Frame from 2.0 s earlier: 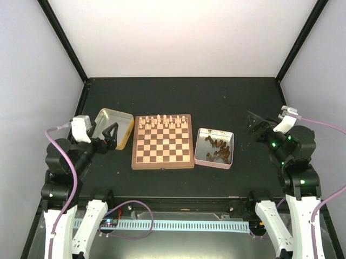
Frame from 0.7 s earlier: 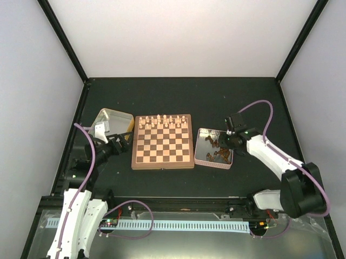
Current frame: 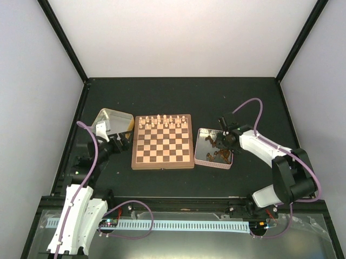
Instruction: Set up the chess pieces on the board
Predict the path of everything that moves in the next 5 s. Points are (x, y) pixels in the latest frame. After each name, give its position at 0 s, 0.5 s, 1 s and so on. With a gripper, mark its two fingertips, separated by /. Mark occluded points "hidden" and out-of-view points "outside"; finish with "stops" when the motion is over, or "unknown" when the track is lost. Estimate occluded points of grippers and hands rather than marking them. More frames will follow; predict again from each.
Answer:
left gripper: (132, 132)/(129, 135) (134, 139)/(131, 143) (136, 147)/(134, 151) (139, 155)/(138, 158) (143, 156)/(141, 159) (142, 153)/(141, 157) (142, 153)/(140, 156) (142, 153)/(140, 156) (142, 153)/(140, 156) (141, 152)/(140, 155) (139, 141)/(139, 145)
right gripper: (217, 141)/(218, 145) (202, 143)/(203, 147) (187, 145)/(188, 148) (179, 149)/(180, 152) (178, 149)/(179, 153) (178, 151)/(179, 154) (175, 153)/(176, 157) (173, 154)/(175, 158) (173, 154)/(175, 158) (174, 152)/(177, 158) (202, 141)/(204, 147)

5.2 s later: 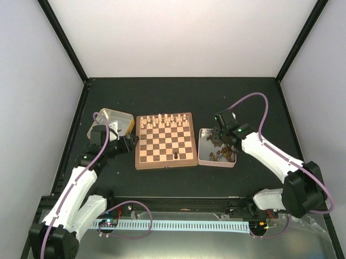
dark chess pawn: (218, 142) hidden hidden hidden hidden hidden hidden (189, 149) stops
right gripper: (215, 137)/(216, 142) (215, 138)/(216, 143) (214, 139)/(216, 144) (213, 138)/(214, 141) (204, 137)/(205, 140) (186, 146)/(187, 149) (186, 148)/(187, 151) (186, 143)/(188, 148) (206, 140)/(207, 145) (226, 139)/(227, 145) (224, 138)/(225, 143)

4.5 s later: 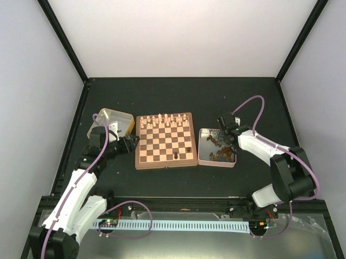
dark chess rook: (227, 145) hidden hidden hidden hidden hidden hidden hidden hidden (189, 155) (189, 155)
right gripper: (225, 140)/(227, 145) (224, 138)/(225, 143) (222, 136)/(223, 141) (216, 137)/(217, 141) (204, 142)/(205, 145) (192, 146)/(193, 150) (186, 151)/(187, 154) (187, 154)/(188, 158) (187, 153)/(189, 157) (196, 150)/(198, 155) (209, 151)/(211, 156)

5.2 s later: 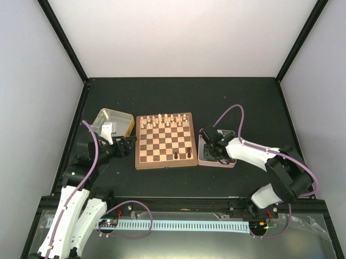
left gripper: (136, 137)/(136, 140) (134, 137)/(134, 140) (134, 137)/(133, 140) (134, 137)/(133, 140) (134, 137)/(133, 140) (134, 137)/(133, 140) (134, 136)/(134, 139) (137, 133)/(136, 136) (138, 132)/(138, 135) stops
right gripper: (209, 153)/(210, 156) (209, 149)/(210, 153) (187, 141)/(188, 144) (180, 147)/(182, 150) (179, 148)/(181, 152) (179, 147)/(181, 151) (184, 141)/(185, 146) (211, 142)/(213, 147) (212, 140)/(213, 145) stops

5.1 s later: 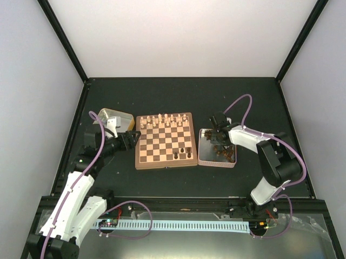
dark chess knight: hidden hidden hidden (169, 139) (168, 142) (169, 141) (168, 129) (166, 123) (167, 126) (173, 134) hidden
left gripper: (141, 132)/(141, 134) (143, 132)/(143, 134) (152, 131)/(151, 133) (165, 133)/(164, 136) (168, 137)/(167, 141) (169, 135)/(168, 139) (166, 124)/(166, 128) (165, 119)/(164, 123) (165, 120)/(164, 123) (160, 121)/(159, 124) (144, 124)/(143, 127)
right gripper: (214, 139)/(215, 143) (212, 139)/(213, 143) (198, 137)/(199, 140) (169, 141)/(169, 144) (167, 144)/(167, 147) (167, 145)/(166, 147) (168, 129)/(168, 132) (165, 124)/(165, 127) (169, 126)/(169, 129) (175, 133)/(175, 136) (181, 148)/(181, 152)

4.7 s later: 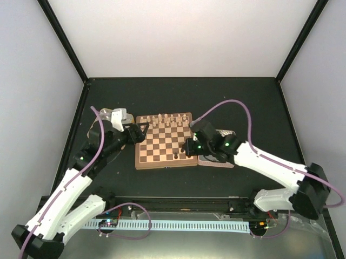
dark chess knight: (182, 146) hidden hidden hidden hidden (182, 155) stops
left gripper: (149, 123)/(148, 126) (139, 125)/(139, 128) (137, 126)/(137, 129) (138, 127)/(138, 130) (139, 127)/(138, 130) (142, 127)/(142, 130) stops
right gripper: (183, 145)/(183, 148) (179, 151)/(180, 155) (179, 154)/(180, 157) (179, 154)/(181, 158) (177, 150)/(179, 155) (207, 147)/(208, 152) (213, 147)/(215, 151) (213, 148)/(215, 152) (214, 148)/(215, 152) (211, 140)/(212, 143) (191, 137)/(192, 140)

